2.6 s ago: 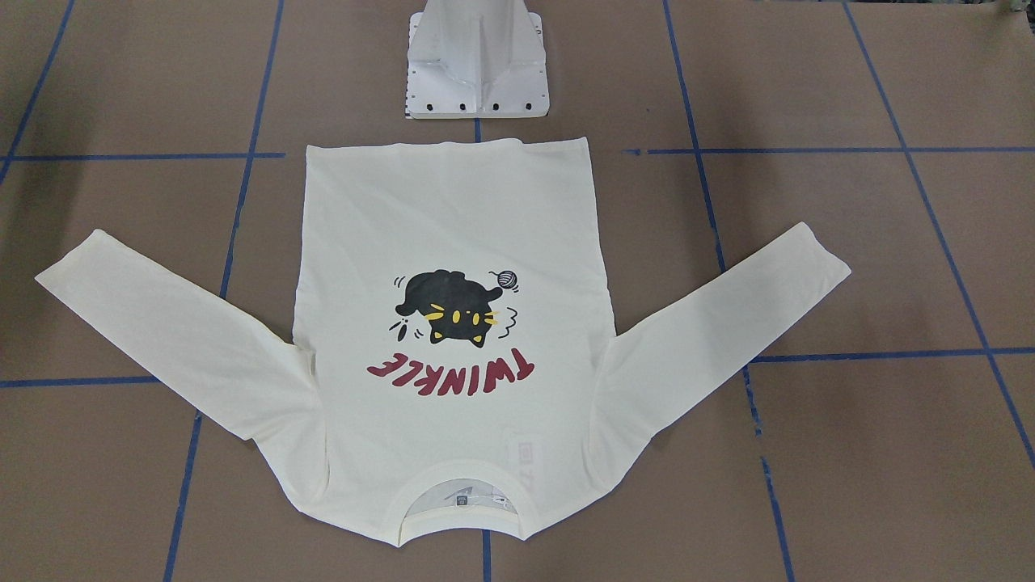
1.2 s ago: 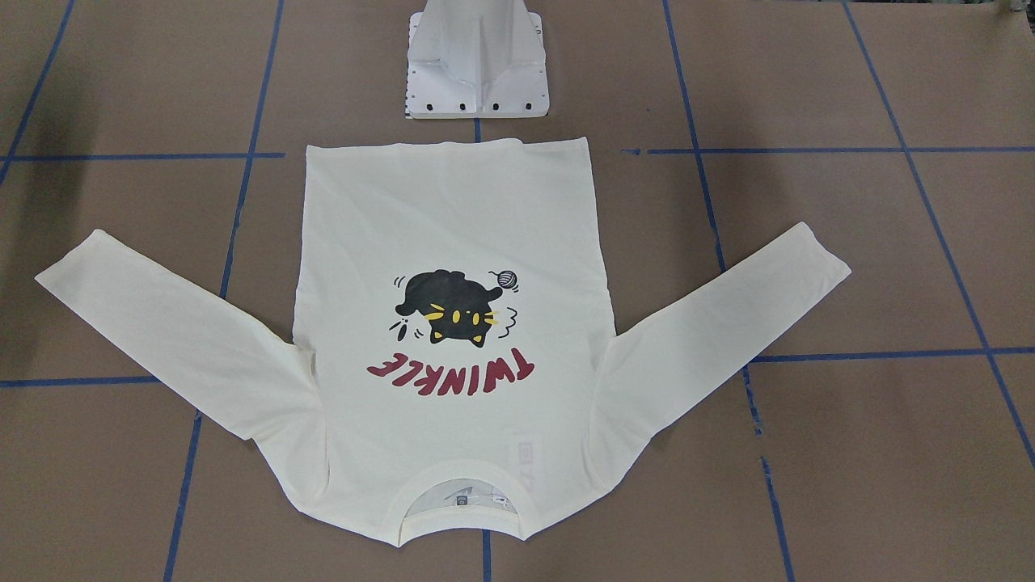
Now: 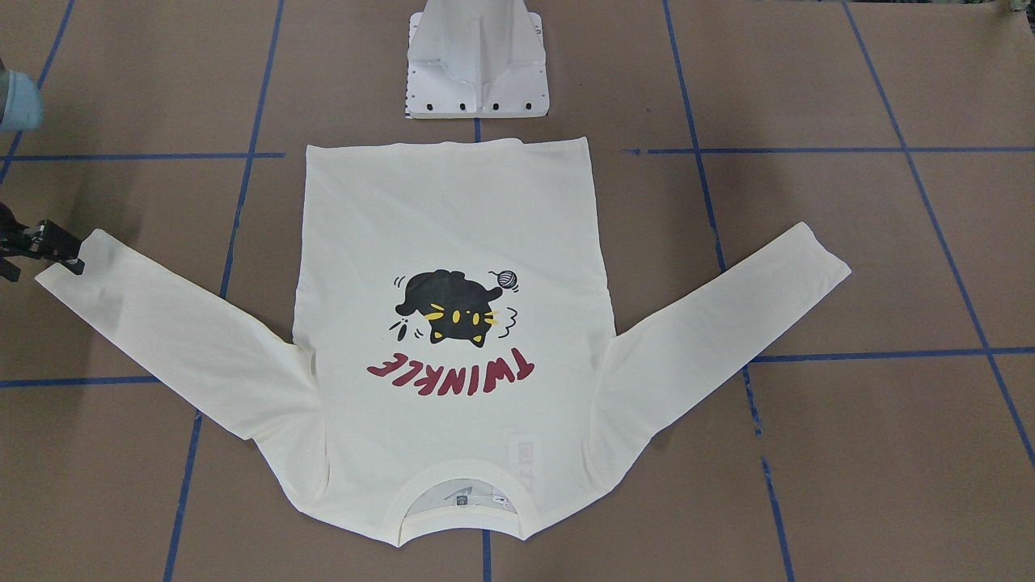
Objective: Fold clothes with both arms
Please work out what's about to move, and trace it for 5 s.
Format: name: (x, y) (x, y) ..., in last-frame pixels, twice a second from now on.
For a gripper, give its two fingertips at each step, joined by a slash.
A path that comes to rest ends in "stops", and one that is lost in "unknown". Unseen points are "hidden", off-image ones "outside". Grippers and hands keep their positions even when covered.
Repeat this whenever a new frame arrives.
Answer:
cream long-sleeve cat-print shirt: (450, 336) (450, 336) (450, 336) (449, 336) (449, 336) (448, 336) (451, 336) (457, 337) (466, 339) (476, 340) (484, 341)
robot's right gripper: (81, 269)/(22, 274) (89, 250)/(33, 256) (95, 250)/(40, 255) (92, 255)/(39, 259) (87, 258)/(54, 261) (77, 259)/(76, 259) (88, 259)/(87, 259) (160, 301)/(159, 301) (292, 367)/(291, 367) (479, 369)/(478, 370) (543, 357)/(542, 358)

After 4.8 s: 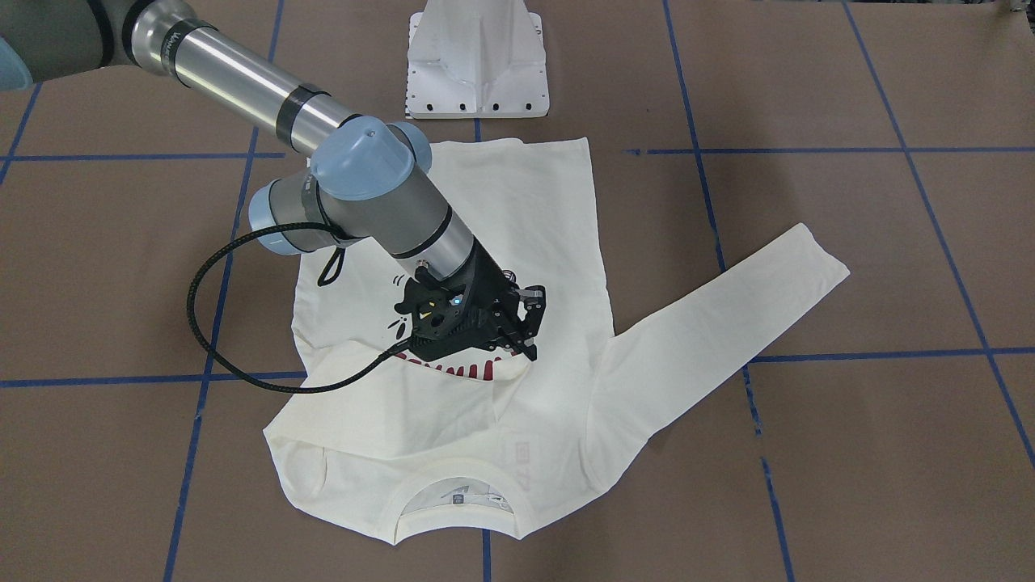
robot's left gripper: outside outside outside outside outside/(991, 227) (1003, 231)/(953, 236) (909, 245)/(864, 256) (877, 253)/(832, 265) (854, 254)/(810, 267) stops
robot's right gripper: (530, 358)/(529, 358) (595, 354)/(587, 357) (633, 343)/(581, 359) (613, 333)/(548, 346) (498, 313)/(429, 320) (438, 283)/(367, 291) (321, 275)/(245, 282) (273, 254)/(196, 262) (262, 239)/(186, 247) stops

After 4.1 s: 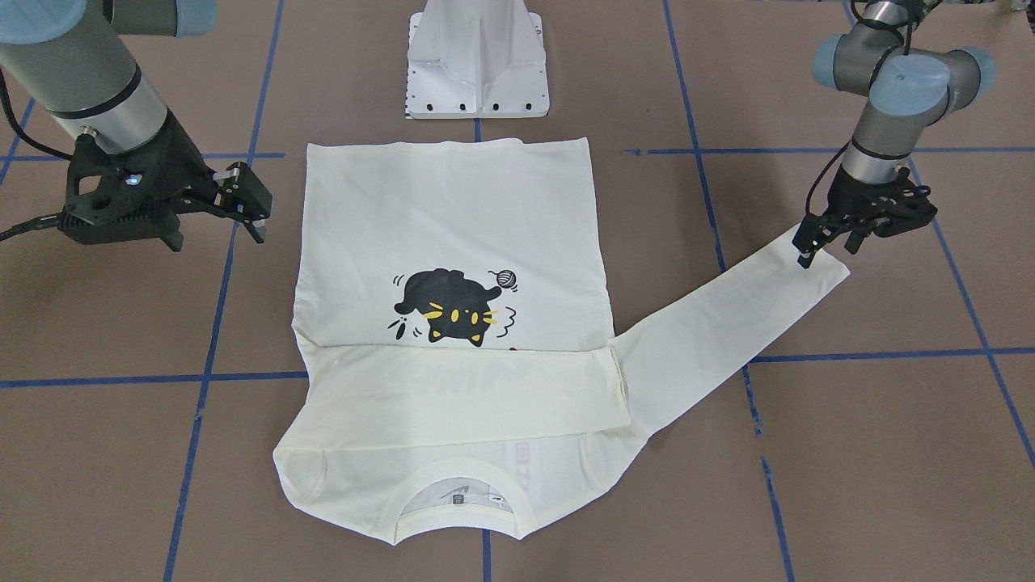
cream long-sleeve cat-print shirt: (490, 339) (490, 339) (490, 339) (490, 339) (490, 339) (490, 339) (488, 340) (485, 342) (482, 343) (472, 342) (463, 340)
robot's left gripper: (848, 255)/(804, 268) (847, 254)/(804, 267) (851, 252)/(810, 264) (847, 252)/(808, 264) (841, 252)/(804, 263) (832, 256)/(809, 263) (817, 258)/(816, 259) (791, 243)/(789, 244) (722, 256)/(721, 257) (619, 245)/(616, 245) (467, 283)/(465, 283)
robot's right gripper: (262, 239)/(186, 247) (263, 238)/(187, 246) (264, 238)/(188, 246) (263, 238)/(187, 246) (262, 238)/(186, 246) (262, 238)/(186, 246) (260, 239)/(184, 247) (247, 237)/(172, 243) (177, 230)/(100, 234) (120, 231)/(43, 234) (108, 238)/(32, 240)

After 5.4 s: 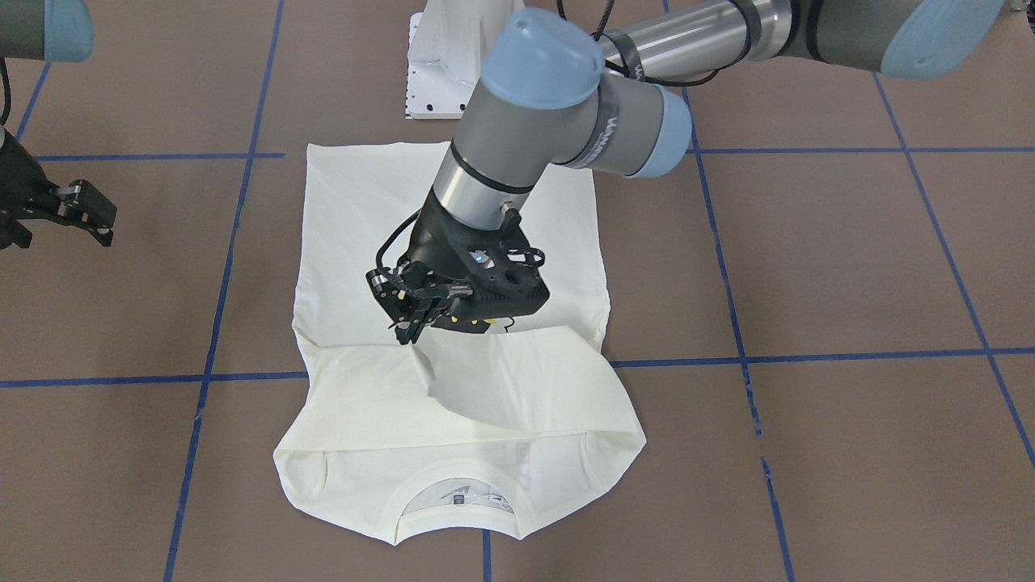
robot's left gripper: (403, 340)/(400, 340) (361, 357)/(358, 357) (323, 348)/(321, 349) (318, 343)/(313, 344) (329, 326)/(278, 326) (388, 306)/(323, 303) (538, 256)/(478, 245) (626, 198)/(563, 185) (632, 185)/(569, 171) stops
robot's right gripper: (107, 241)/(32, 243) (107, 249)/(32, 250) (107, 254)/(32, 254) (110, 254)/(36, 255) (117, 256)/(42, 258) (171, 249)/(103, 252) (286, 223)/(228, 221) (351, 177)/(300, 172) (339, 163)/(291, 158) (335, 162)/(289, 157) (325, 163)/(304, 160)

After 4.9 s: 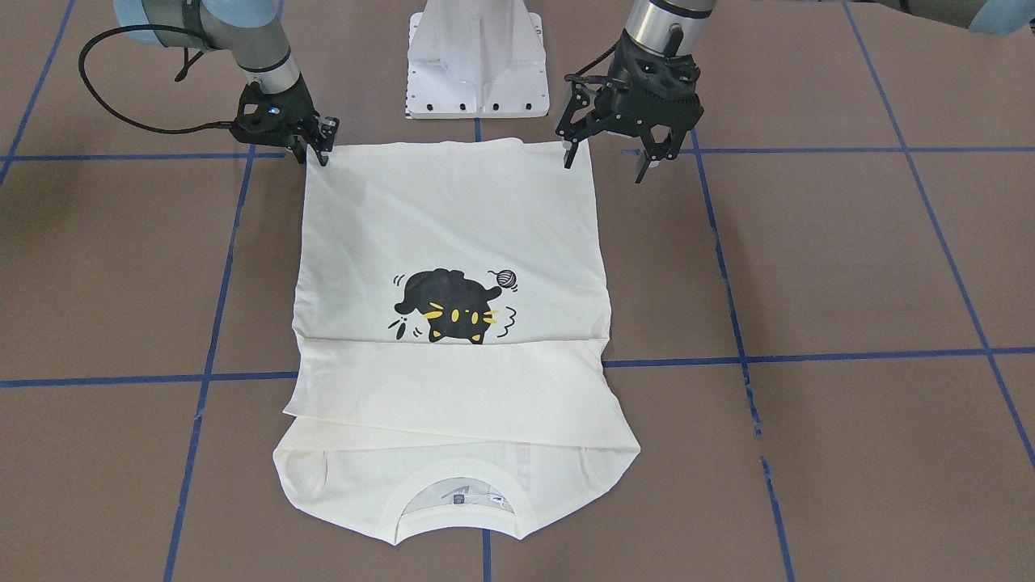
cream long-sleeve cat-print shirt: (456, 339) (454, 337) (453, 335) (453, 335) (453, 335) (453, 335) (453, 335) (453, 335) (453, 335) (452, 314) (452, 272)
robot's left gripper: (633, 182)/(569, 167) (635, 183)/(572, 169) (642, 178)/(583, 171) (610, 142)/(563, 148) (599, 135)/(559, 143) (597, 140)/(562, 149) (595, 142)/(564, 149) (593, 144)/(565, 150) (579, 147)/(578, 148) (585, 132)/(584, 132) (592, 88)/(591, 88)
robot's right gripper: (326, 163)/(303, 160) (319, 159)/(317, 159) (327, 148)/(326, 148) (337, 134)/(336, 134) (338, 135)/(337, 135) (337, 136)/(336, 136) (336, 137)/(335, 138) (335, 139)/(334, 139) (334, 138)/(333, 138) (331, 134)/(330, 134) (321, 89)/(320, 89)

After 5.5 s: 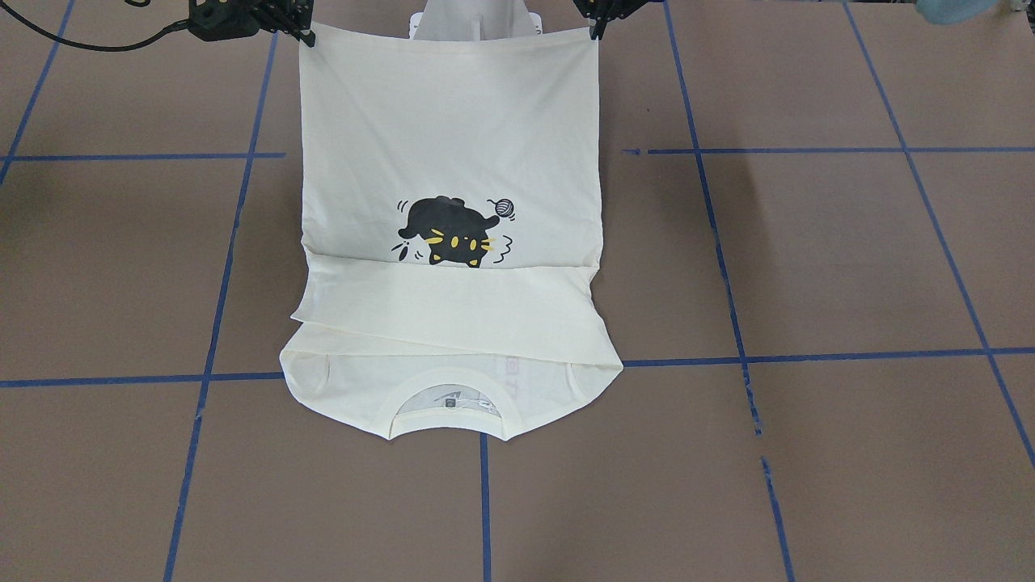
cream long-sleeve cat-print shirt: (451, 231) (452, 239) (452, 263) (451, 295) (450, 322) stops
robot's left gripper: (595, 40)/(595, 40) (596, 48)/(595, 48) (624, 132)/(623, 132) (632, 230)/(631, 230) (630, 307)/(629, 307) (638, 329)/(637, 330) (622, 344)/(621, 345) (626, 352)/(615, 354) (643, 335)/(590, 347) (650, 322)/(590, 334) (650, 321)/(590, 332)
robot's right gripper: (312, 43)/(312, 43) (311, 73)/(310, 73) (293, 158)/(292, 158) (290, 253)/(289, 253) (287, 315)/(286, 315) (277, 341)/(276, 341) (283, 351)/(282, 351) (287, 354)/(283, 353) (309, 316)/(266, 314) (315, 238)/(262, 237) (332, 232)/(281, 231)

